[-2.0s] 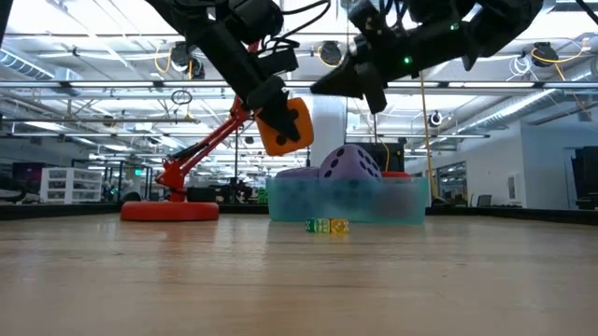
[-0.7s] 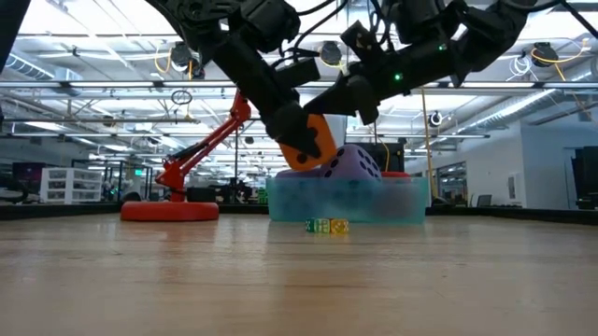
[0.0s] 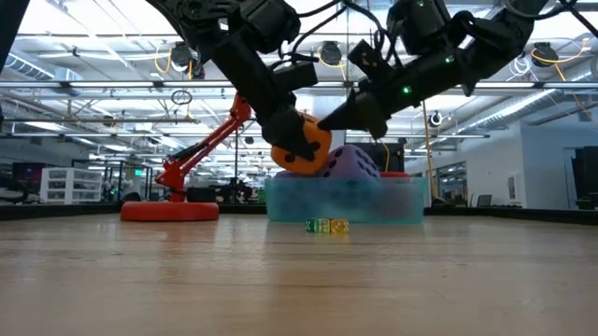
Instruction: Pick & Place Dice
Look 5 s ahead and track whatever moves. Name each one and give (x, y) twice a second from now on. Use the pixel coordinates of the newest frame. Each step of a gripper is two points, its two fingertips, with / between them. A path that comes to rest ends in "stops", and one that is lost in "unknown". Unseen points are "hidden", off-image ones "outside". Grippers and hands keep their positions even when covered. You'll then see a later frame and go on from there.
large orange foam die: (302, 145) (306, 98) (289, 121) (292, 121) (299, 130) (305, 132) (299, 136) (285, 146) (280, 151) stops
large purple foam die: (349, 175) (334, 189) stops
translucent teal bin: (346, 200) (325, 199) stops
large red foam die: (387, 194) (370, 195) stops
robot's left gripper: (311, 135)/(318, 152) (313, 100)/(319, 112) (297, 117)/(304, 128) (296, 131)/(309, 126) (297, 143)/(312, 138) (313, 141)/(323, 135) (312, 142)/(322, 136) (288, 154)/(299, 155) (288, 157)/(290, 162) stops
robot's right gripper: (328, 149)/(328, 149) (337, 161)/(337, 161) (331, 152)/(331, 152) (327, 146)/(327, 146) (315, 119)/(315, 119) (322, 133)/(322, 133) (326, 136)/(326, 136) (324, 121)/(324, 121) (322, 98)/(322, 98) (298, 99)/(298, 99) (280, 125)/(280, 125)

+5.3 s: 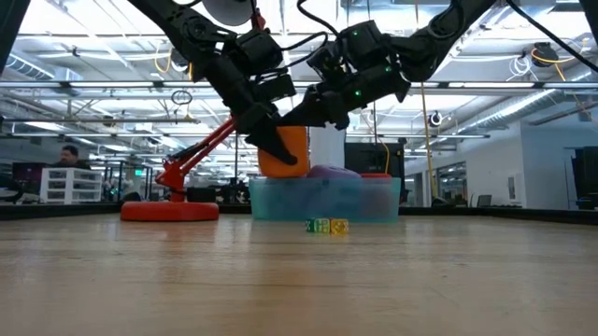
large orange foam die: (283, 152) (293, 156) (292, 155) (290, 155) (289, 154) (289, 148) (286, 142) (283, 141) (281, 143) (276, 144) (270, 145)
robot's left gripper: (297, 156)/(292, 160) (305, 163)/(303, 168) (303, 161)/(301, 165) (294, 162)/(290, 167) (299, 158)/(298, 160) (301, 152)/(299, 151) (298, 147)/(296, 147) (292, 142)/(290, 143) (289, 143)/(288, 144) (281, 149)/(280, 150) (279, 151)/(276, 152)
robot's right gripper: (282, 129)/(282, 129) (291, 152)/(291, 152) (300, 169)/(300, 169) (304, 172)/(304, 172) (305, 174)/(305, 174) (306, 174)/(306, 174) (305, 173)/(305, 173) (303, 170)/(303, 170) (304, 171)/(304, 171) (306, 174)/(306, 174) (309, 179)/(309, 179)

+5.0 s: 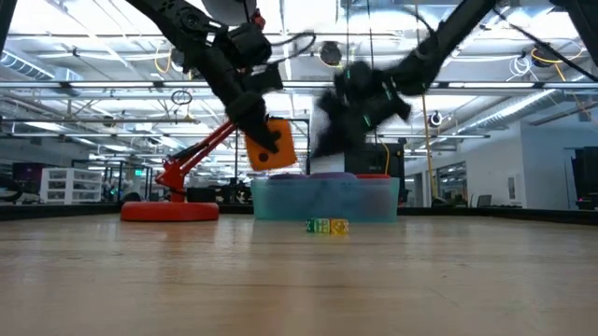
large orange foam die: (270, 145) (270, 144) (265, 136) (259, 115) (253, 94) (251, 90) (250, 91) (250, 91) (253, 88) (282, 115) (294, 126)
translucent teal bin: (325, 199) (328, 199) (328, 199) (328, 199) (328, 199) (328, 199) (332, 199) (343, 200) (339, 199) (337, 199) (333, 199)
robot's left gripper: (279, 151)/(276, 152) (278, 151)/(275, 152) (272, 154)/(271, 156) (265, 109)/(264, 106) (262, 96)/(260, 92) (260, 98)/(259, 93) (260, 98)/(259, 93) (260, 98)/(258, 94) (262, 97)/(259, 89) (296, 118)/(289, 106) (302, 144)/(298, 143)
robot's right gripper: (309, 179)/(309, 179) (301, 173)/(301, 173) (294, 149)/(294, 149) (328, 163)/(328, 160) (360, 173)/(359, 170) (368, 192)/(367, 189) (379, 208)/(379, 208) (391, 216)/(390, 216) (378, 210)/(378, 210) (364, 193)/(358, 191) (350, 142)/(349, 141)

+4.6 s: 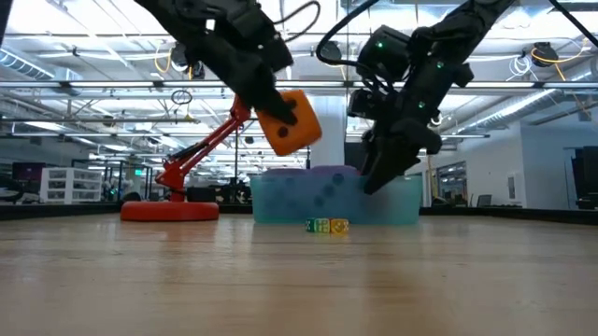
large orange foam die: (289, 122) (296, 127) (303, 125) (305, 123) (302, 124) (299, 126) (295, 103) (292, 87) (289, 92) (287, 97) (291, 103)
robot's left gripper: (301, 130)/(294, 121) (303, 142)/(300, 141) (313, 130)/(313, 127) (316, 127)/(316, 124) (319, 122)/(316, 122) (313, 122)/(310, 124) (308, 118)/(305, 120) (312, 94)/(311, 91) (308, 97)/(309, 90) (303, 107)/(303, 93) (312, 113)/(312, 100)
robot's right gripper: (361, 191)/(356, 189) (347, 125)/(347, 125) (316, 76)/(316, 76) (293, 82)/(293, 82) (293, 121)/(293, 121) (319, 152)/(319, 152) (325, 161)/(325, 161) (341, 182)/(341, 182) (333, 170)/(333, 170) (324, 114)/(324, 114) (313, 86)/(313, 86)

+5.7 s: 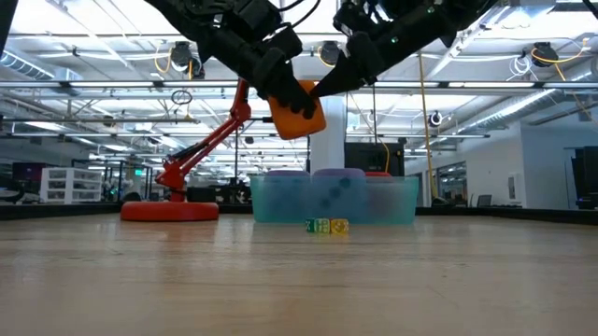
large orange foam die: (297, 110) (292, 116) (288, 122) (283, 128) (288, 121) (300, 120) (310, 119) (312, 124) (316, 124) (315, 125) (310, 130)
robot's left gripper: (320, 110)/(317, 97) (321, 108)/(319, 94) (315, 113)/(318, 105) (301, 131)/(303, 130) (306, 126)/(307, 126) (327, 105)/(324, 100) (321, 115)/(319, 111) (322, 117)/(321, 114) (326, 110)/(323, 106) (321, 113)/(319, 110) (315, 120)/(314, 118)
robot's right gripper: (318, 110)/(318, 110) (323, 119)/(323, 119) (320, 117)/(320, 117) (310, 84)/(310, 84) (316, 79)/(316, 79) (306, 105)/(306, 105) (308, 93)/(308, 93) (317, 83)/(317, 83) (313, 110)/(313, 110) (314, 113)/(314, 113) (321, 65)/(321, 65)

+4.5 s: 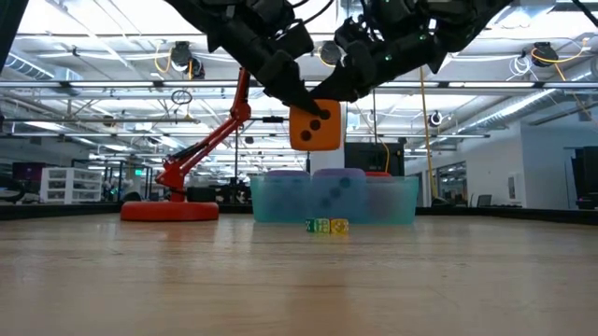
large orange foam die: (315, 125) (310, 130) (291, 119) (295, 114) (317, 123) (327, 138) (332, 142) stops
robot's left gripper: (321, 113)/(319, 110) (315, 120)/(314, 118) (319, 117)/(316, 116) (319, 115)/(316, 109) (325, 110)/(321, 105) (322, 107)/(319, 102) (283, 70)/(279, 60) (208, 11)/(204, 1) (167, 1)/(167, 0) (178, 85)/(178, 85) (177, 106)/(177, 105)
robot's right gripper: (314, 113)/(314, 113) (321, 65)/(321, 65) (318, 130)/(318, 130) (315, 81)/(315, 81) (307, 110)/(307, 110) (311, 135)/(311, 135) (312, 124)/(312, 124) (311, 123)/(311, 123) (310, 121)/(310, 121) (313, 124)/(313, 124) (320, 120)/(320, 120)

